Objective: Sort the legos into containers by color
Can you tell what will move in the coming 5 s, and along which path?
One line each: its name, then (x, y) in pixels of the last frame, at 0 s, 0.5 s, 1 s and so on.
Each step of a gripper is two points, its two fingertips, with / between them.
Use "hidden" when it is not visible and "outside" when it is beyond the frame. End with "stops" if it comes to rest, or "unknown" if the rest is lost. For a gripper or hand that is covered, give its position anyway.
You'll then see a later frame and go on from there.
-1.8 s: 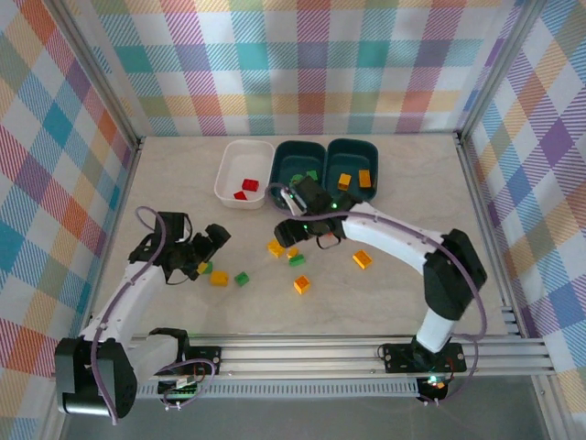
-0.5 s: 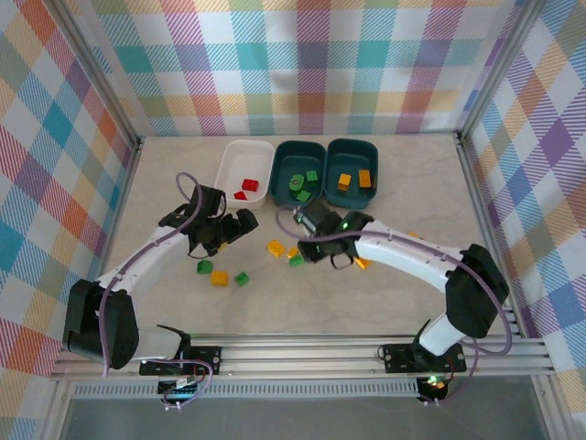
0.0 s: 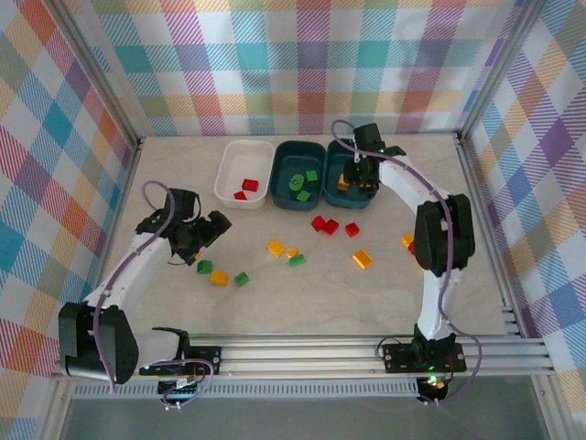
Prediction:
green square brick: (205, 267) (205, 267) (205, 267) (205, 267) (206, 262) (207, 255) (256, 187) (303, 178) (311, 188) stops
robot's left gripper: (202, 251)/(226, 229) (199, 267)/(214, 238) (203, 285)/(208, 256) (200, 274)/(203, 250) (204, 272)/(207, 256) (203, 258)/(206, 249) (256, 166)/(261, 159) (294, 173)/(304, 166) (283, 181)/(302, 169) (260, 239)/(279, 228) (254, 233)/(274, 221)
robot's right gripper: (349, 176)/(359, 175) (346, 171)/(365, 171) (340, 208)/(359, 207) (341, 208)/(361, 207) (342, 206)/(361, 205) (343, 206)/(361, 205) (351, 208)/(369, 208) (355, 211)/(376, 212) (349, 233)/(375, 233) (343, 260)/(366, 258) (351, 255)/(360, 254)

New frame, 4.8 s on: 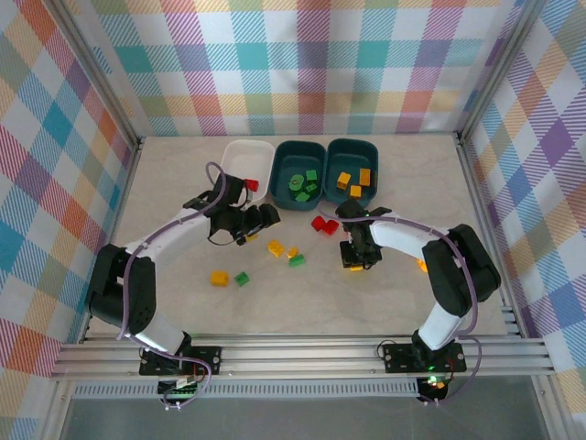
long yellow brick: (358, 263) (356, 229) (354, 194) (354, 181) stops
large yellow brick: (219, 278) (219, 278) (219, 278) (219, 278) (220, 278) (229, 246) (285, 203) (354, 177) (362, 187) stops
robot's left gripper: (257, 234)/(276, 222) (232, 233)/(252, 219) (209, 281)/(225, 252) (213, 304)/(221, 271) (219, 289)/(225, 266) (221, 280)/(224, 271) (296, 175)/(302, 168) (350, 175)/(357, 171) (343, 176)/(362, 168) (234, 199)/(255, 179) (208, 260)/(227, 237)
robot's right gripper: (350, 263)/(361, 262) (347, 194)/(356, 194) (345, 176)/(364, 176) (339, 189)/(360, 189) (348, 209)/(370, 209) (353, 203)/(375, 204) (376, 211)/(396, 220) (384, 210)/(404, 222) (387, 212)/(408, 223) (295, 241)/(319, 232) (268, 252)/(285, 239)

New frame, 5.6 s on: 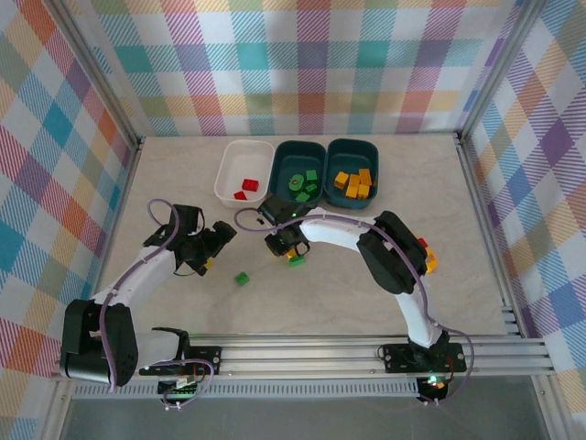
yellow stepped brick: (277, 249) (315, 210) (353, 170) (355, 165) (355, 165) (355, 165) (355, 165) (355, 165) (355, 165) hidden hidden
small yellow brick: (292, 252) (292, 252) (292, 252) (292, 252) (292, 252) (285, 256) hidden hidden hidden (350, 178) (350, 177)
teal container: (352, 173) (352, 173) (352, 173) (352, 173) (352, 173) (352, 173) (352, 173) (352, 173) (355, 172) (362, 169) (363, 169)
robot's left gripper: (213, 260)/(231, 237) (237, 254)/(258, 234) (240, 254)/(262, 236) (214, 256)/(235, 233) (211, 266)/(231, 242) (211, 266)/(231, 243) (212, 267)/(232, 244) (212, 268)/(232, 245) (217, 271)/(235, 246) (220, 272)/(237, 246) (222, 277)/(240, 252)
robot's right gripper: (276, 245)/(283, 240) (328, 174)/(337, 174) (344, 164)/(362, 166) (290, 220)/(314, 215) (288, 250)/(310, 245) (270, 255)/(289, 253) (279, 258)/(292, 254) (280, 254)/(287, 251) (303, 210)/(310, 209) (338, 177)/(344, 177) (343, 167)/(359, 168)

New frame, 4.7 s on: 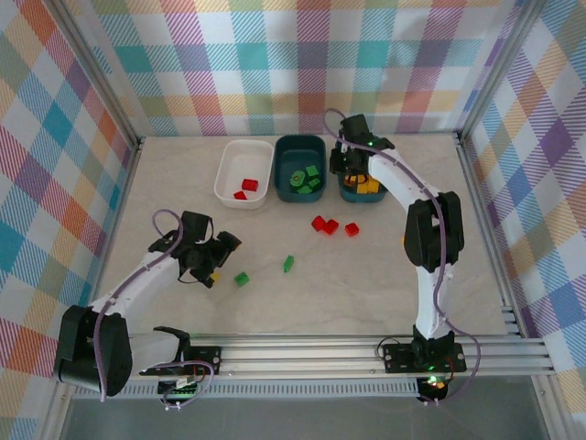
long green brick: (288, 264) (288, 264) (288, 264) (287, 263) (294, 226) (307, 175) stops
small green brick: (242, 279) (242, 279) (242, 279) (242, 279) (242, 279) (242, 279) (242, 279) (250, 263) (272, 224) (294, 184) (295, 182)
robot's left gripper: (220, 274)/(237, 249) (222, 275)/(240, 251) (213, 264)/(232, 239) (213, 265)/(231, 241) (214, 272)/(231, 248) (222, 290)/(236, 263) (233, 285)/(249, 264) (235, 287)/(248, 274) (248, 276)/(256, 269) (290, 187)/(297, 182) (289, 183)/(307, 172)
robot's right gripper: (337, 166)/(343, 166) (343, 169)/(361, 170) (280, 254)/(301, 244) (275, 265)/(291, 263) (280, 239)/(285, 238) (301, 162)/(306, 162) (302, 171)/(322, 170) (322, 187)/(343, 186) (361, 194)/(383, 198) (379, 172)/(400, 178) (375, 167)/(395, 170)

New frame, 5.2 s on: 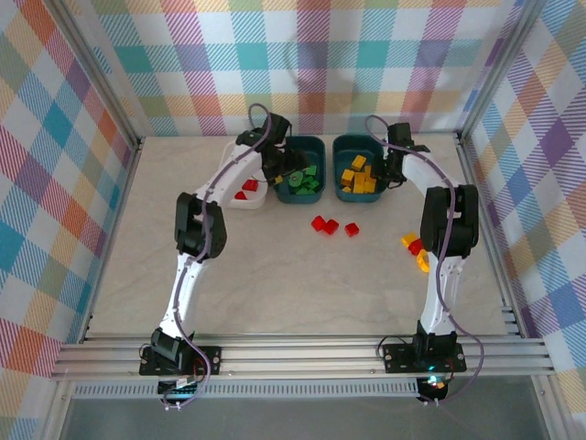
large yellow brick: (370, 186) (365, 188) (358, 190) (358, 190) hidden hidden hidden hidden hidden hidden hidden
red brick: (331, 226) (331, 226) (331, 226) (331, 226) (331, 226) (330, 226) (332, 227) (337, 232) (341, 235) stops
red square brick: (352, 229) (352, 229) (352, 229) (352, 229) hidden hidden hidden hidden (333, 214) stops
robot's left gripper: (281, 178)/(302, 168) (232, 200)/(250, 187) (236, 197)/(253, 183) (234, 206)/(252, 191) (228, 254)/(247, 239) (228, 251)/(247, 236) (228, 251)/(247, 235) (230, 253)/(249, 237) (230, 253)/(249, 238) (231, 251)/(250, 236) (203, 250)/(221, 229)
robot's right gripper: (376, 173)/(386, 174) (374, 184)/(379, 185) (365, 178)/(380, 181) (373, 192)/(395, 199) (340, 235)/(361, 232) (343, 226)/(364, 223) (326, 218)/(347, 220) (342, 232)/(363, 232) (333, 223)/(353, 222) (333, 234)/(348, 231) (317, 215)/(326, 213)

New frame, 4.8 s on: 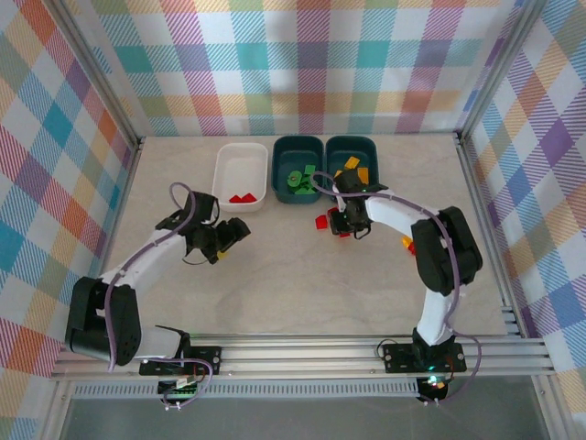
red square brick: (321, 222) (321, 222) (321, 222) (321, 222) hidden hidden hidden hidden hidden hidden (241, 186)
red brick: (342, 231) hidden hidden (255, 183) (255, 183) (255, 183) (255, 183) (255, 183) hidden hidden (257, 180)
robot's left gripper: (226, 251)/(245, 235) (201, 272)/(217, 248) (205, 278)/(221, 255) (212, 273)/(229, 251) (239, 264)/(260, 249) (238, 262)/(260, 247) (222, 253)/(244, 236) (211, 273)/(230, 253) (211, 267)/(230, 247) (220, 255)/(243, 239) (231, 268)/(255, 254)
robot's right gripper: (336, 229)/(345, 227) (263, 195)/(271, 193) (246, 187)/(258, 184) (274, 199)/(295, 193) (312, 221)/(335, 219) (312, 223)/(324, 222) (296, 214)/(304, 213) (252, 190)/(259, 190) (246, 186)/(263, 184) (308, 206)/(333, 202) (320, 217)/(342, 214)

